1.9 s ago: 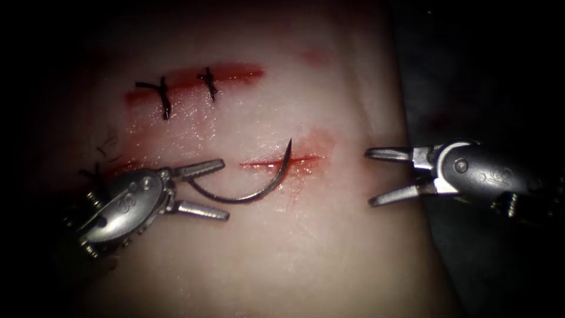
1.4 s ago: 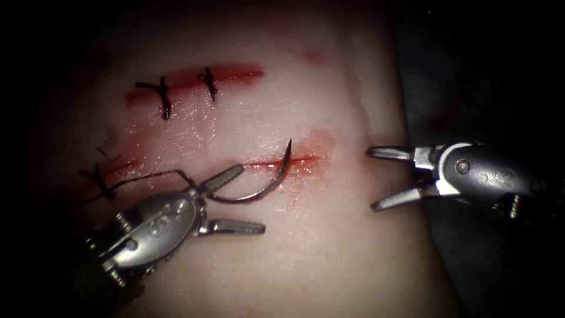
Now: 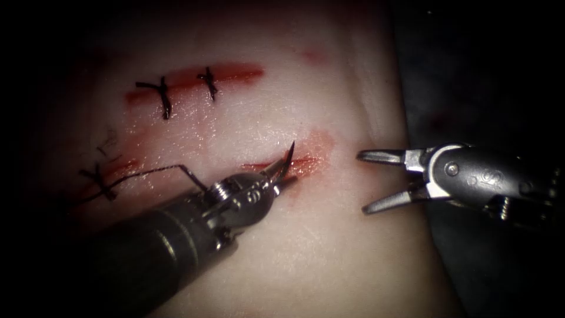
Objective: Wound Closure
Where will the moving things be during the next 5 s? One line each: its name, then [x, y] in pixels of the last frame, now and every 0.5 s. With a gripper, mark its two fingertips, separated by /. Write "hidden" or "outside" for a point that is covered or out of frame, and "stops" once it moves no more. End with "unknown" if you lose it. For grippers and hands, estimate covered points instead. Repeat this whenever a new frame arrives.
curved suture needle: [254, 185] [239, 184] [230, 183] [231, 180] [234, 174] [234, 177] [233, 178] [231, 179] [231, 179] [234, 178] [236, 179]
black suture thread: [136, 177] [126, 138] [127, 109] [144, 91] [153, 75] stops
left gripper: [286, 163]/[296, 179] [280, 187]/[284, 202] [273, 206]/[273, 221] [267, 214]/[264, 231] [267, 211]/[263, 228] [266, 220]/[263, 237] [266, 222]/[262, 239] [264, 223]/[261, 241] [265, 223]/[261, 240] [269, 220]/[266, 238] [271, 211]/[264, 244]
right gripper: [358, 155]/[364, 210] [358, 150]/[363, 205] [350, 135]/[354, 183] [324, 113]/[327, 146] [274, 116]/[284, 151] [241, 114]/[253, 152] [217, 118]/[225, 154] [216, 122]/[227, 156] [217, 123]/[230, 158] [207, 127]/[222, 162] [197, 132]/[210, 161]

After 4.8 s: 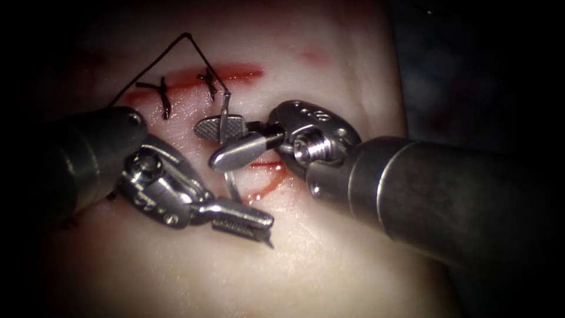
curved suture needle: [236, 178] [238, 179] [242, 178] [253, 169] [263, 156] [287, 133] [293, 108] [289, 93] [286, 90] [283, 89] [281, 97]
black suture thread: [151, 71] [151, 76] [152, 79] [154, 79] [164, 81] [182, 87] [187, 90] [185, 91] [182, 95] [179, 99] [162, 99]
left gripper: [272, 221]/[268, 238] [269, 197]/[258, 253] [258, 178]/[243, 269] [229, 179]/[227, 283] [241, 196]/[248, 248] [252, 188]/[256, 209] [274, 184]/[277, 192] [284, 184]/[286, 192] [282, 188]/[284, 196] [281, 192]/[284, 202] [281, 194]/[284, 204]
right gripper: [195, 129]/[210, 163] [200, 136]/[210, 159] [207, 140]/[212, 152] [220, 125]/[223, 139] [238, 105]/[240, 123] [270, 85]/[268, 103] [279, 64]/[276, 82] [275, 51]/[271, 70] [272, 50]/[268, 69] [270, 53]/[266, 71] [264, 63]/[262, 81]

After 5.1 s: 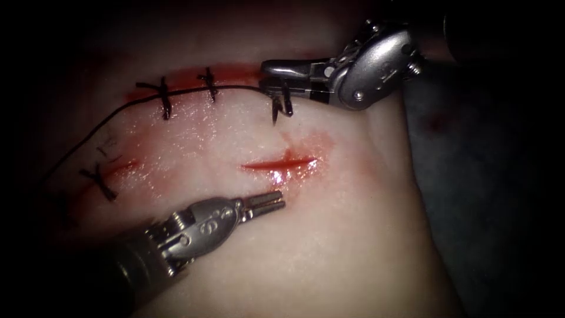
curved suture needle: [280, 100] [276, 129] [273, 160] [272, 166] [270, 172] [269, 176] [271, 173] [278, 153] [274, 132] [264, 135] [267, 144]
black suture thread: [156, 99] [147, 106] [154, 140] [156, 144] [158, 148] [158, 147] [159, 142] [159, 123] [154, 93] [146, 77] [153, 84]
left gripper: [281, 193]/[284, 204] [279, 195]/[282, 206] [262, 197]/[265, 207] [264, 197]/[266, 207] [265, 197]/[268, 208] [264, 196]/[266, 207] [259, 198]/[262, 208] [271, 198]/[273, 208] [289, 196]/[292, 206] [274, 204]/[277, 214] [267, 207]/[269, 217]
right gripper: [262, 66]/[260, 84] [256, 101]/[254, 115] [253, 144]/[252, 155] [254, 152]/[252, 163] [255, 159]/[253, 172] [253, 165]/[251, 178] [255, 157]/[254, 170] [262, 127]/[261, 142] [259, 98]/[257, 116] [244, 94]/[242, 113] [250, 105]/[247, 124]

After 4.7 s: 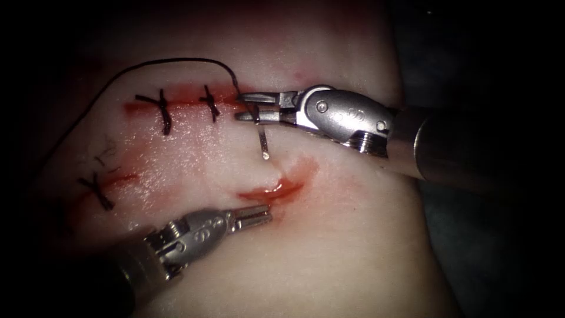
curved suture needle: [261, 140] [270, 147] [261, 163] [260, 177] [263, 184] [262, 195] [259, 197] [249, 186] [249, 170] [254, 153] [263, 166]
black suture thread: [141, 73] [162, 92] [151, 103] [147, 116] [149, 125] [153, 148] [153, 155] [136, 146] [129, 131] [129, 113] [144, 150]
left gripper: [268, 208]/[271, 218] [266, 207]/[268, 216] [255, 207]/[257, 216] [247, 208]/[249, 216] [245, 208]/[248, 216] [245, 208]/[247, 217] [245, 208]/[247, 217] [247, 213]/[249, 221] [260, 222]/[262, 230] [272, 229]/[275, 238] [271, 228]/[273, 237]
right gripper: [237, 97]/[236, 116] [259, 110]/[255, 129] [247, 128]/[242, 151] [244, 145]/[239, 170] [249, 153]/[244, 179] [249, 163]/[244, 189] [247, 165]/[242, 190] [238, 161]/[236, 179] [238, 150]/[237, 166] [246, 136]/[244, 150] [256, 130]/[255, 161]

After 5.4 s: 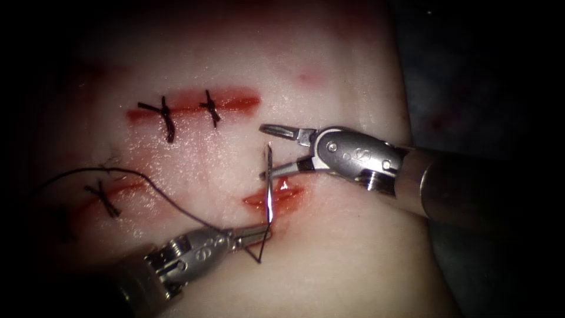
curved suture needle: [269, 183] [266, 185] [262, 182] [259, 172] [260, 152] [258, 156] [257, 161] [259, 169] [255, 177] [257, 178] [261, 175]
black suture thread: [156, 190] [156, 193] [149, 177] [140, 147] [140, 104] [143, 90] [143, 88] [149, 84] [134, 102] [130, 105] [136, 94]
right gripper: [260, 128]/[260, 177] [246, 127]/[251, 174] [238, 150]/[243, 179] [235, 152]/[235, 166] [237, 124]/[235, 141] [232, 119]/[228, 139] [236, 122]/[230, 145] [237, 126]/[231, 146] [235, 152]/[231, 168] [242, 164]/[239, 178] [254, 171]/[250, 183]

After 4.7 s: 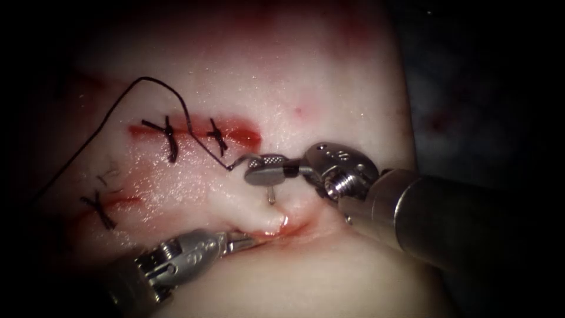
curved suture needle: [260, 176] [261, 175] [255, 178] [252, 158] [245, 149] [241, 145] [240, 146] [240, 146] [246, 153] [257, 154] [264, 150]
black suture thread: [132, 101] [138, 90] [139, 88] [130, 97] [123, 107] [120, 111] [119, 112] [119, 112] [129, 108] [150, 104] [167, 95]
left gripper: [262, 234]/[264, 243] [259, 234]/[260, 243] [253, 238]/[255, 247] [247, 237]/[249, 247] stops
right gripper: [248, 163]/[245, 177] [258, 177]/[253, 187] [252, 193]/[248, 203] [257, 158]/[254, 174] [269, 118]/[264, 159] [250, 124]/[246, 177] [210, 120]/[212, 155] [207, 109]/[213, 156] [218, 123]/[218, 151] [235, 123]/[231, 140] [245, 109]/[239, 128]

